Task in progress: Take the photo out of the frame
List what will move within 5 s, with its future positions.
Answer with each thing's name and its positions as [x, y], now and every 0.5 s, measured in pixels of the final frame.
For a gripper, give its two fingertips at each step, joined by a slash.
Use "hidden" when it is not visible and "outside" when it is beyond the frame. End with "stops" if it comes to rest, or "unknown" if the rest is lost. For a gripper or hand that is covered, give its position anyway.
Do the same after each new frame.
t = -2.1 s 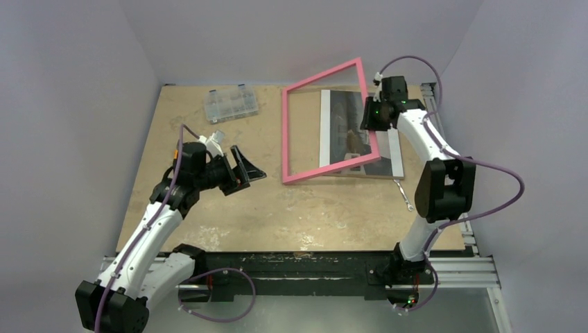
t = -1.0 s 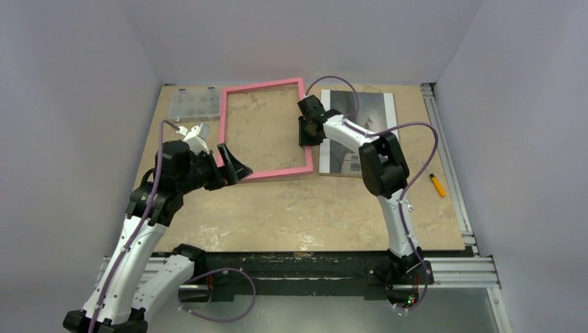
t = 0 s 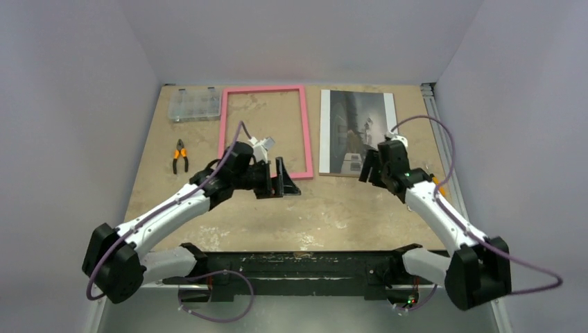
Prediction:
robot's left gripper: [283, 194]/[300, 192] [313, 205]/[332, 205] [315, 172]/[334, 168] [316, 161]/[335, 158] [312, 168]/[330, 166] [312, 170]/[330, 168] [314, 166]/[332, 164] [317, 149]/[334, 145] [317, 151]/[336, 149] [320, 156]/[340, 154] [324, 155]/[342, 153]
robot's right gripper: [362, 175]/[382, 180] [373, 175]/[393, 185] [361, 163]/[381, 170] [370, 175]/[390, 187] [376, 163]/[393, 176] [378, 158]/[396, 171] [384, 167]/[403, 180] [372, 153]/[388, 162] [367, 153]/[378, 159] stops

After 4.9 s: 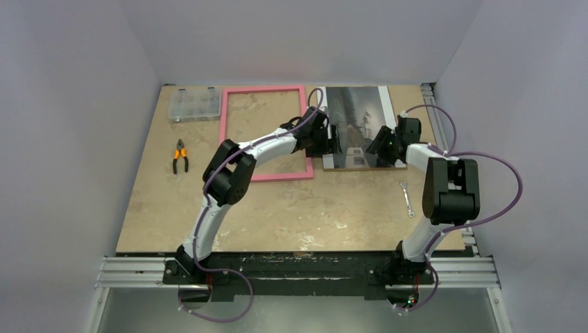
robot's left gripper: [324, 156]/[342, 153] [328, 150]/[346, 147] [334, 150]/[341, 147] [336, 152]/[339, 151] [334, 153]/[342, 150] [332, 163]/[341, 160] [332, 165]/[342, 162] [332, 166]/[343, 162] [330, 165]/[344, 161] [320, 157]/[335, 152] [295, 156]/[307, 148]
robot's right gripper: [367, 151]/[377, 157] [367, 150]/[378, 156] [366, 148]/[379, 155] [347, 155]/[367, 154] [366, 157]/[386, 165] [374, 162]/[385, 175] [354, 163]/[363, 175] [351, 159]/[356, 172] [351, 155]/[356, 167] [342, 160]/[361, 163] [336, 182]/[353, 171]

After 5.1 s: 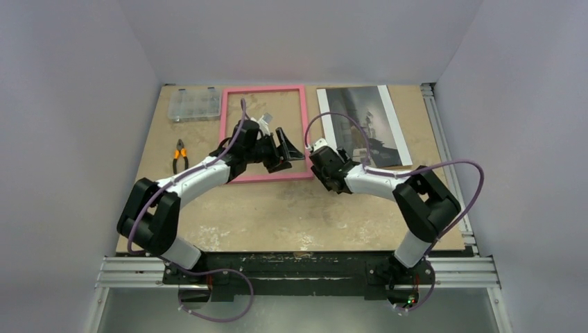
robot's left gripper: [292, 164]/[304, 156] [289, 175]/[300, 167] [300, 175]/[309, 166] [320, 163]/[325, 158] [322, 162]/[327, 157] [329, 162]/[334, 153] [340, 159]/[343, 151] [344, 158]/[344, 157] [347, 155]/[347, 154] [348, 151]/[348, 151] [349, 149]/[349, 148]
robot's right gripper: [335, 178]/[351, 167] [338, 174]/[351, 163] [339, 168]/[352, 157] [343, 160]/[358, 151] [343, 159]/[358, 151] [342, 161]/[357, 153] [342, 160]/[358, 152] [345, 162]/[365, 155] [392, 172]/[406, 181] [402, 181]/[406, 187] [410, 170]/[413, 174]

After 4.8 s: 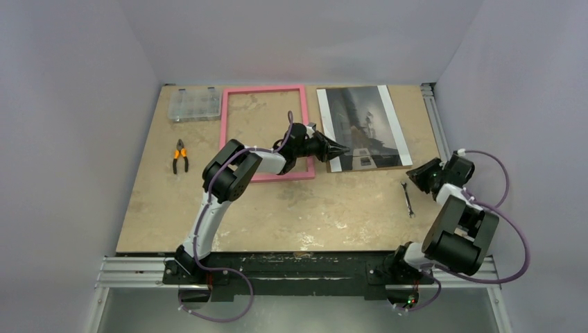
dark photo with white borders: [361, 127] [361, 127] [361, 127] [360, 127] [360, 127] [360, 127] [363, 131] [368, 145] [385, 166] [405, 154] [381, 111]
robot's left gripper: [349, 149]/[349, 149] [349, 149]/[349, 149] [350, 150]/[350, 149] [350, 150]/[350, 149] [349, 152]/[349, 151] [349, 152]/[349, 151] [349, 151]/[349, 151] [347, 154]/[347, 153] [345, 156]/[346, 155] [342, 164]/[346, 153] [331, 173]/[342, 154]
robot's right gripper: [408, 172]/[410, 175] [412, 170]/[414, 174] [414, 161]/[415, 165] [411, 161]/[411, 163] [411, 160]/[411, 161] [406, 158]/[406, 161] [400, 160]/[400, 160] [409, 176]/[409, 177] [426, 173]/[426, 174] [435, 118]/[436, 118] [403, 63]/[403, 64]

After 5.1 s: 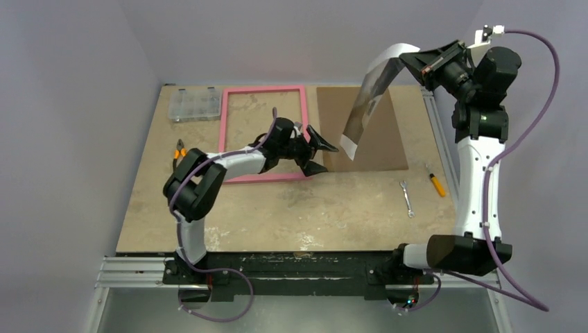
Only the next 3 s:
dark photo with white borders: [369, 97] [347, 129] [351, 131] [356, 132] stops
robot's left gripper: [327, 169]/[337, 150] [302, 147]/[310, 135] [294, 155]/[305, 147] [291, 154]/[302, 146] [286, 158]/[299, 152] [254, 174]/[272, 179] [192, 158]/[216, 165]
robot's right gripper: [404, 55]/[404, 56] [402, 133]/[402, 134] [416, 153]/[417, 154] [405, 157]/[405, 158] [394, 158]/[408, 172] [364, 178]/[387, 186] [412, 165]/[441, 172]

